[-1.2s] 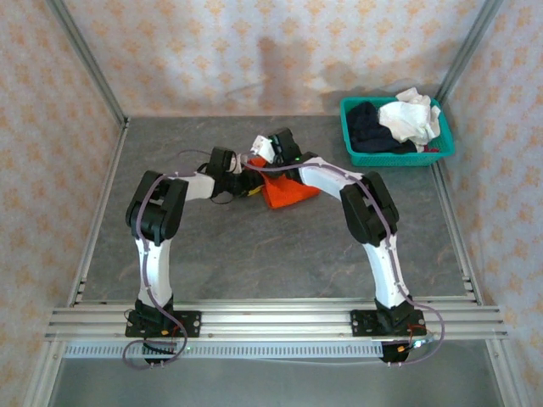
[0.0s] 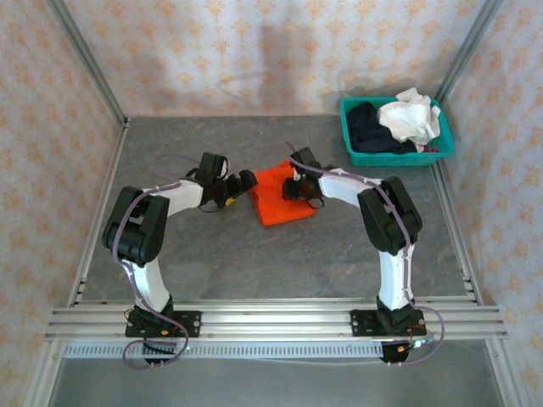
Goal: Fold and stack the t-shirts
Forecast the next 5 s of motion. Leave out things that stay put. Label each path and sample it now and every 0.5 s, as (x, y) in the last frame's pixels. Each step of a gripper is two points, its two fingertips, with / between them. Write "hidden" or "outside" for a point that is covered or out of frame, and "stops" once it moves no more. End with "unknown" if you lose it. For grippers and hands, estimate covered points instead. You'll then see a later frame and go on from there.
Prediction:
orange folded t-shirt: (283, 194) (278, 210) (277, 212) (278, 212) (280, 209) (282, 207) (281, 206) (280, 205) (284, 204) (291, 203) (321, 200)
robot's left gripper: (235, 197)/(255, 184) (249, 200)/(255, 197) (249, 201)/(259, 196) (249, 201)/(258, 196) (249, 201)/(259, 196) (249, 201)/(258, 196) (241, 200)/(261, 190) (251, 214)/(257, 211) (231, 214)/(251, 207) (193, 216)/(220, 210) (194, 216)/(221, 211)
robot's right gripper: (287, 193)/(296, 193) (286, 208)/(301, 213) (295, 184)/(305, 188) (293, 187)/(293, 187) (288, 173)/(288, 173) (281, 179)/(288, 180) (291, 176)/(311, 179) (291, 183)/(311, 186) (266, 191)/(287, 189) (257, 212)/(278, 201) (315, 206)/(337, 195)

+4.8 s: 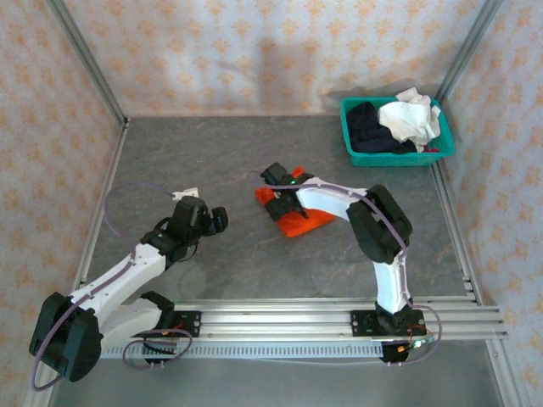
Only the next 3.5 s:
orange folded t-shirt: (294, 203) (356, 200) (396, 204) (411, 207) stops
robot's left gripper: (193, 218)/(220, 213) (197, 208)/(225, 204) (201, 202)/(229, 199) (194, 197)/(225, 196) (166, 190)/(198, 188) (159, 194)/(190, 191) (166, 191)/(196, 190) (166, 191)/(196, 190)
robot's right gripper: (278, 210)/(298, 197) (346, 206)/(371, 199) (384, 206)/(410, 204) (376, 193)/(406, 193) (367, 199)/(396, 204) (366, 195)/(394, 201) (365, 182)/(393, 188) (364, 184)/(392, 190)

